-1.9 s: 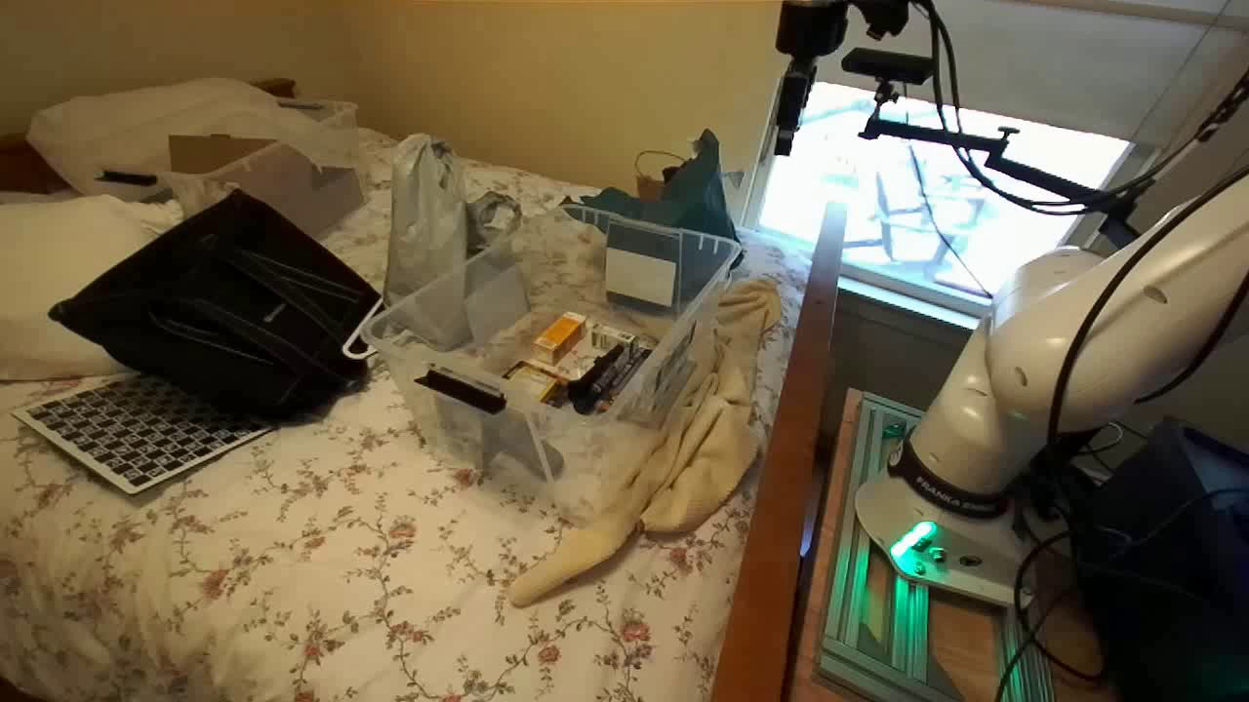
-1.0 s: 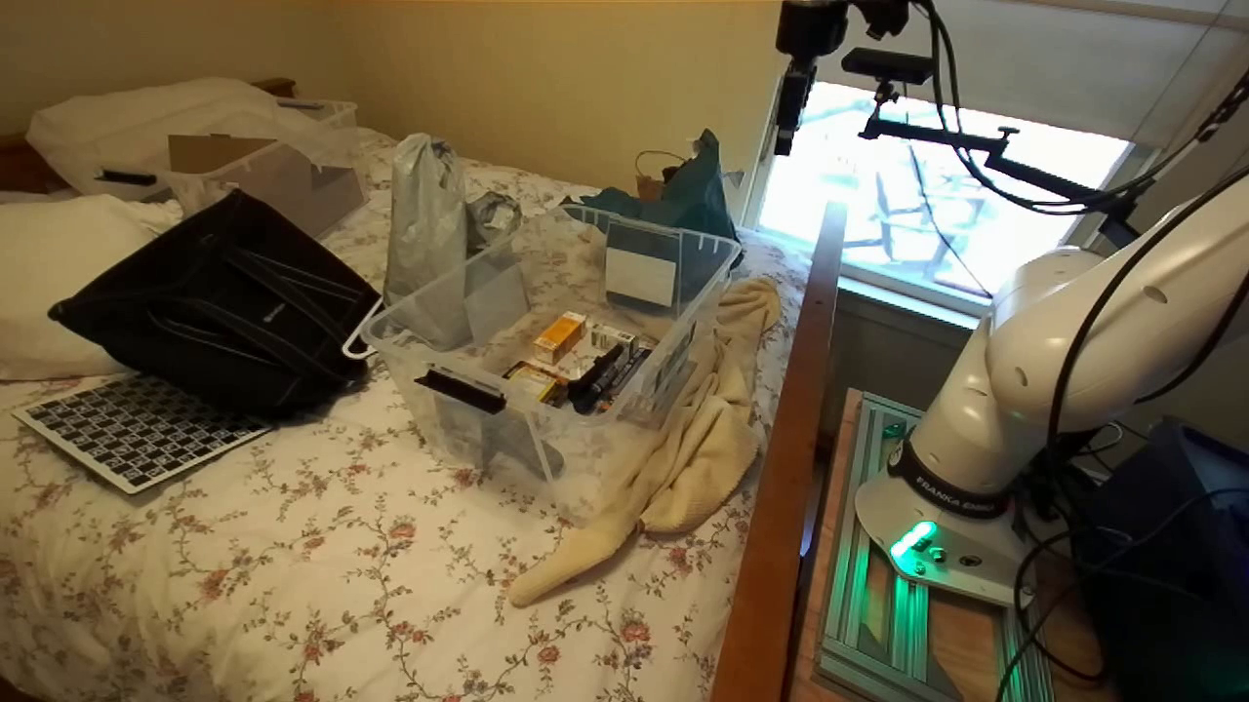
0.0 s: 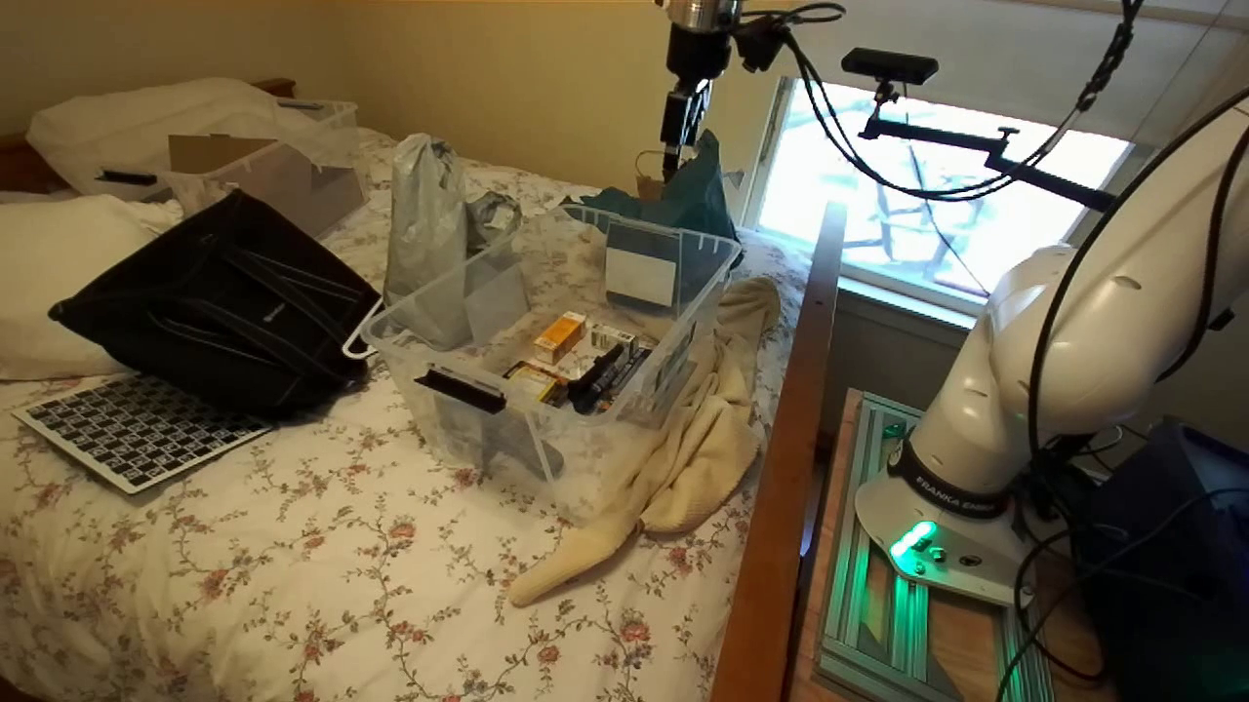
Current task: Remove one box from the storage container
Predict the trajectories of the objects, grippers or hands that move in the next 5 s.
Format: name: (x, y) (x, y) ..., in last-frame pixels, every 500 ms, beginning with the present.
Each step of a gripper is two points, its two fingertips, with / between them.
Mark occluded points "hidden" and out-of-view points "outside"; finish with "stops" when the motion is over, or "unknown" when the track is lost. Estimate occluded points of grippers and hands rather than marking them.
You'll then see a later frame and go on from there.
gripper: (688, 143)/(671, 167) (663, 155)/(645, 177) (656, 167)/(629, 182) (627, 192)/(587, 200) (626, 221)/(580, 230) (625, 227)/(579, 236) (622, 250)/(577, 258) (599, 270)/(555, 272) (595, 275)/(551, 277) (598, 280)/(555, 281) (593, 294)/(550, 294)

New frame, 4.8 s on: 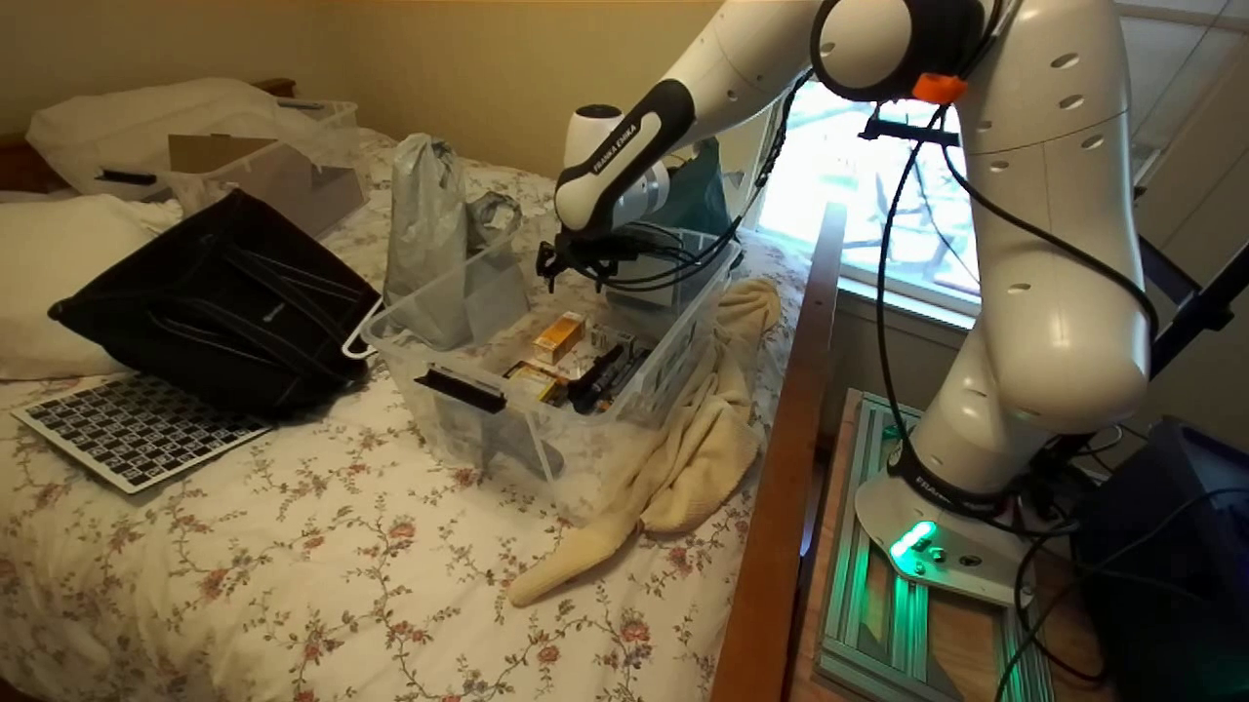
gripper: (596, 289)/(553, 290) (590, 302)/(547, 301) (585, 312)/(543, 310) (586, 321)/(545, 321) (588, 331)/(547, 331) (591, 333)/(550, 334) (599, 335)/(558, 338) (596, 328)/(555, 331) (592, 326)/(551, 328) (591, 332)/(550, 334) (585, 341)/(555, 342)

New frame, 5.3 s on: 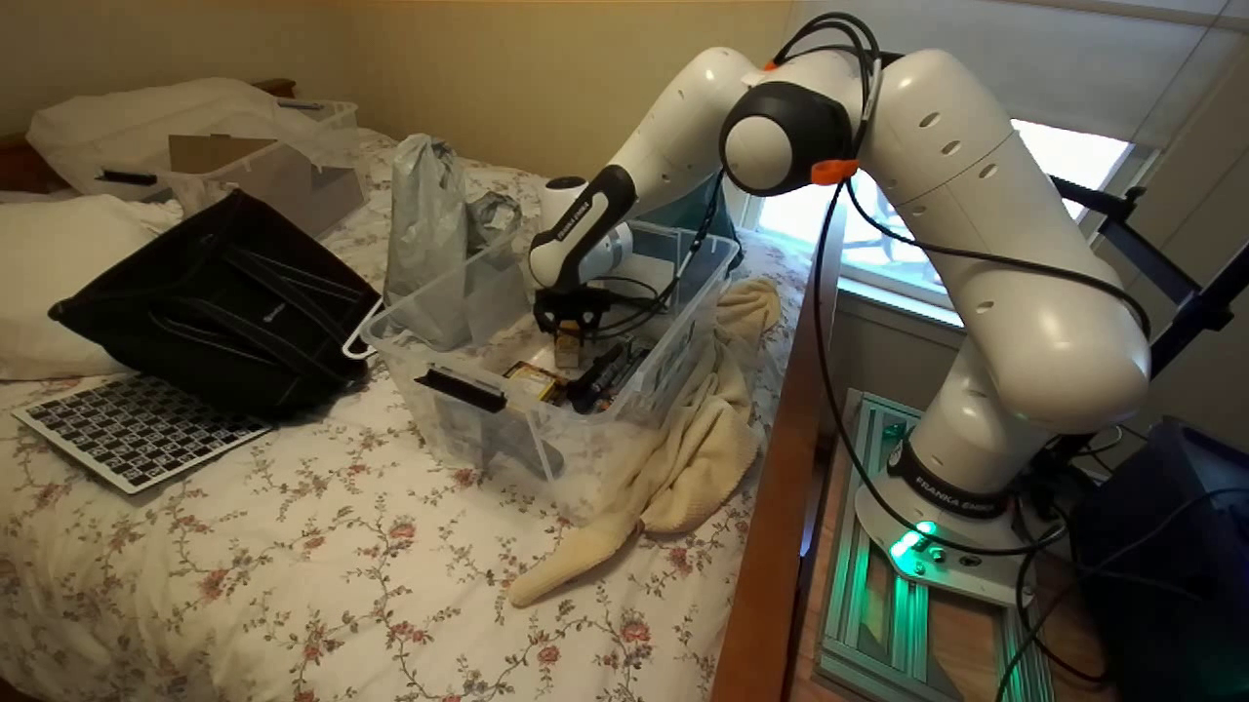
small orange and white box: (568, 343) (566, 338) (570, 318) (569, 283) (561, 251) (550, 229) (540, 211) (523, 201) (513, 206) (512, 226) (536, 305)
gripper: (581, 343)/(559, 344) (579, 338)/(558, 338) (582, 319)/(561, 318) (584, 285)/(562, 284) (574, 246)/(551, 243) (565, 221)/(542, 217) (553, 202)/(530, 196) (538, 192)/(515, 183) (531, 200)/(508, 191) (528, 209)/(502, 199) (538, 213)/(495, 197)

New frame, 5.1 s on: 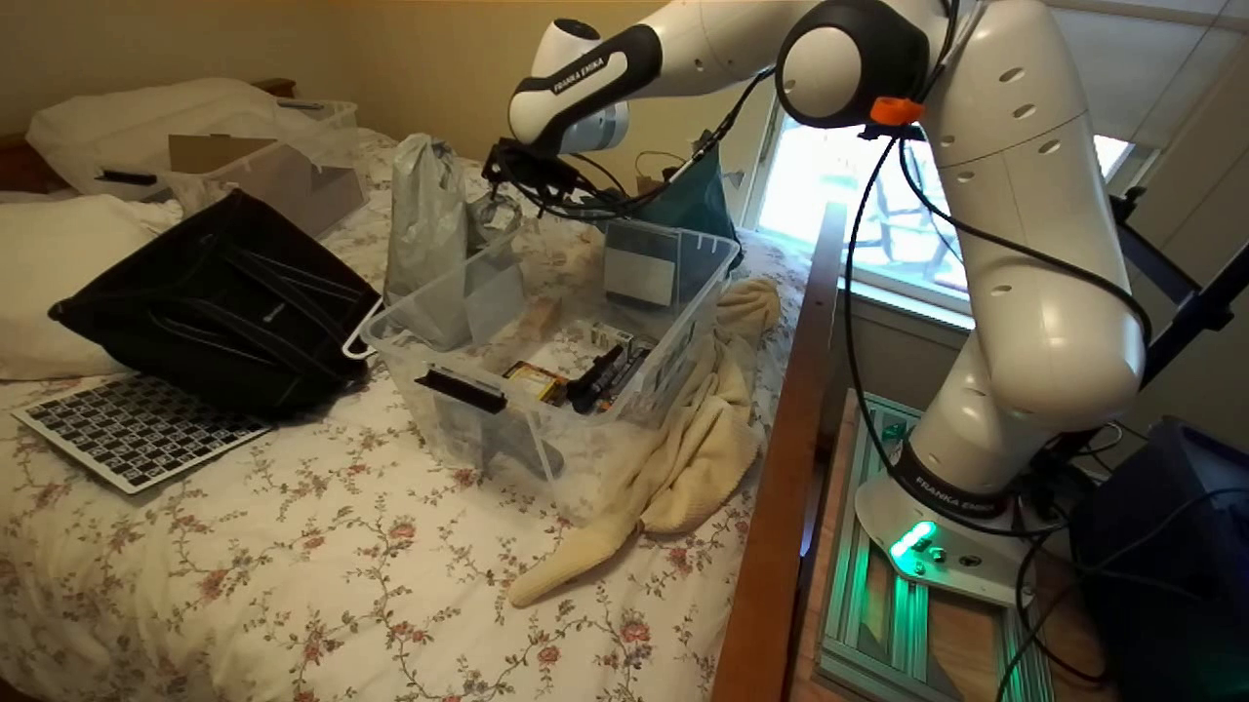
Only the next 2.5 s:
gripper: (538, 214)/(495, 197) (535, 216)/(491, 201) (532, 222)/(487, 208) (544, 230)/(498, 220) (558, 233)/(513, 229) (570, 241)/(526, 242)

